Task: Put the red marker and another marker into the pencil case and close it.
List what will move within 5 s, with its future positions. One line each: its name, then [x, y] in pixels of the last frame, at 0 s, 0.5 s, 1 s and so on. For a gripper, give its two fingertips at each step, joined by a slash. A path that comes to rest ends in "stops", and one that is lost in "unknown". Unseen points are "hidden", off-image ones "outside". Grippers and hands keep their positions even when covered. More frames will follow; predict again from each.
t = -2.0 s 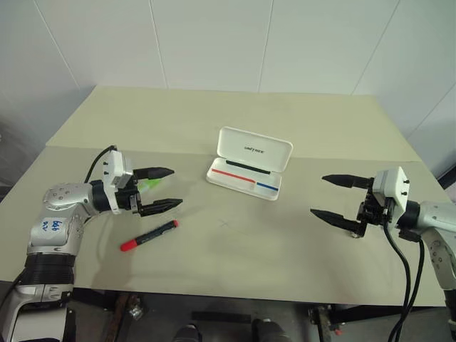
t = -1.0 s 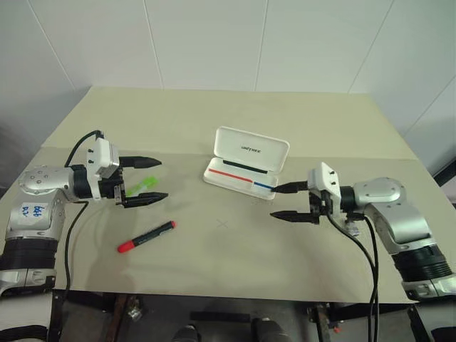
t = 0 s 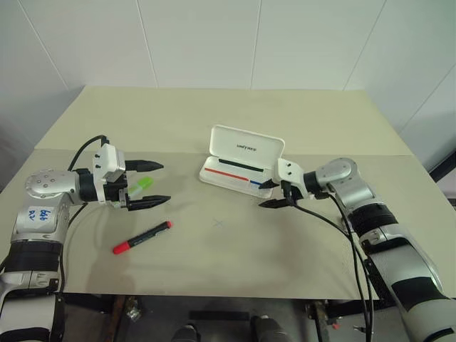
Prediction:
white pencil case: [242, 162] [238, 162] [227, 165] [243, 186] [252, 200] [248, 202] [240, 208] [242, 208] stops
left gripper: [164, 166]/[171, 197] [161, 162]/[169, 194] [161, 157]/[170, 190] [154, 162]/[164, 194] [155, 168]/[165, 199] [157, 168]/[167, 199] [158, 165]/[168, 196] [158, 166]/[167, 197] [158, 173]/[167, 203] [149, 184]/[159, 213] [139, 210]/[149, 239]
right gripper: [258, 187]/[259, 205] [255, 190]/[254, 199] [250, 193]/[249, 197] [271, 216]/[271, 221] [279, 234]/[278, 239] [273, 236]/[273, 241] [264, 237]/[265, 246] [258, 226]/[260, 243] [285, 196]/[285, 229] [299, 184]/[299, 221] [297, 184]/[297, 222]

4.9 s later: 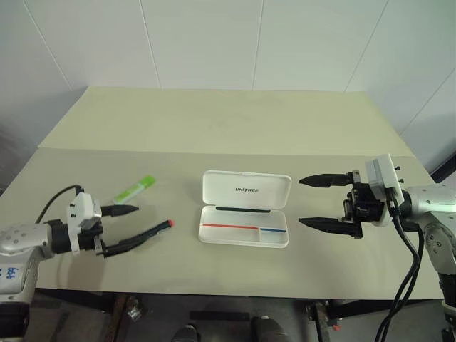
red and black marker: [145, 236] [145, 236] [145, 235] [153, 230] [173, 217] [201, 214] [232, 214] [244, 216] stops
left gripper: [139, 208]/[149, 237] [142, 218]/[152, 247] [146, 227]/[152, 246] [156, 225]/[159, 234] [175, 212]/[177, 222] [202, 209]/[204, 219] [231, 210]/[233, 220] [244, 211]/[246, 221] [247, 204]/[248, 228] [244, 204]/[246, 238] [200, 201]/[208, 233]
right gripper: [299, 182]/[298, 219] [291, 191]/[293, 232] [288, 199]/[291, 241] [289, 201]/[292, 244] [291, 202]/[293, 244] [294, 206]/[294, 246] [297, 208]/[293, 248] [299, 206]/[292, 247] [298, 202]/[290, 243] [295, 200]/[288, 240] [290, 194]/[284, 234]

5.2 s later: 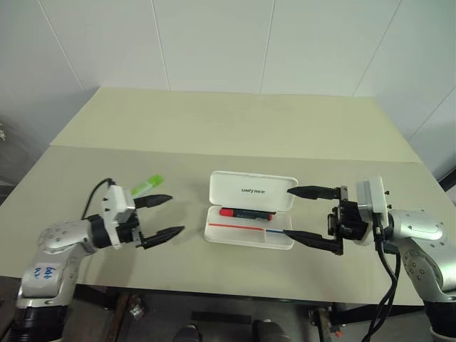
green highlighter: [143, 189] [142, 189] [142, 189] [143, 189] [145, 190] [151, 192] [174, 208] [204, 219] [224, 225] [232, 228] [239, 234]
left gripper: [172, 197]/[185, 227] [131, 185]/[150, 206] [115, 180]/[137, 197] [128, 185]/[147, 201] [137, 189]/[152, 201] [145, 192]/[155, 198] [168, 205]/[174, 216] [198, 214]/[200, 227] [218, 218]/[218, 232] [227, 220]/[226, 235] [236, 222]/[233, 242]
right gripper: [286, 190]/[282, 231] [287, 195]/[284, 234] [291, 195]/[287, 234] [296, 194]/[291, 233] [302, 191]/[295, 230] [305, 187]/[298, 226] [297, 188]/[291, 226] [297, 194]/[290, 230] [303, 199]/[294, 234] [308, 201]/[298, 236] [312, 202]/[299, 237]

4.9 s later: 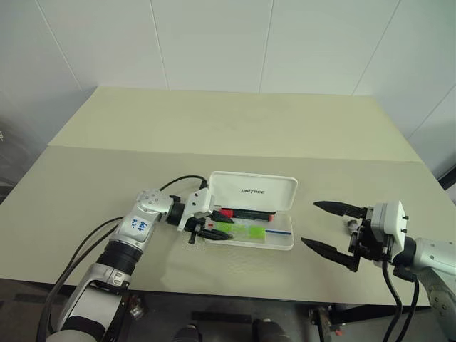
small gray eraser: [354, 228] [354, 228] [354, 228] [353, 227] [348, 225] [340, 212] [305, 222] [283, 229] [279, 233] [281, 232] [276, 239]
left gripper: [234, 222]/[233, 237] [225, 208]/[225, 234] [213, 192]/[214, 223] [194, 179]/[199, 212] [192, 177]/[197, 210] [193, 176]/[198, 210] [192, 180]/[197, 213] [191, 184]/[196, 218] [193, 189]/[196, 223] [194, 190]/[196, 224] [197, 187]/[199, 222]
right gripper: [313, 203]/[301, 238] [328, 206]/[310, 233] [347, 212]/[323, 227] [361, 219]/[333, 226] [348, 217]/[338, 219] [333, 205]/[329, 209] [296, 217]/[294, 223] [273, 225]/[272, 232] [269, 229]/[269, 236] [271, 229]/[271, 236] [268, 214]/[271, 246]

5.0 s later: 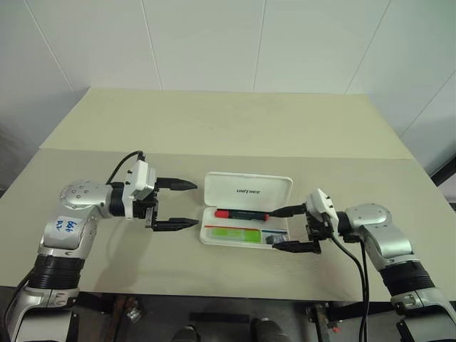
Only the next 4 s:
white pencil case: [247, 211] [247, 211] [247, 211] [249, 211] [251, 213] [252, 218] [252, 227] stops
left gripper: [197, 187]/[199, 222] [194, 187]/[197, 220] [191, 183]/[192, 187] [192, 162]/[193, 164] [207, 170]/[208, 172] [222, 181]/[222, 184] [237, 212]/[237, 215] [235, 228]/[234, 231] [241, 199]/[241, 202]
right gripper: [268, 214]/[271, 246] [296, 197]/[294, 230] [306, 190]/[301, 223] [306, 189]/[299, 221] [304, 189]/[298, 221] [303, 189]/[297, 221] [311, 203]/[306, 237] [309, 206]/[300, 238] [304, 200]/[296, 233]

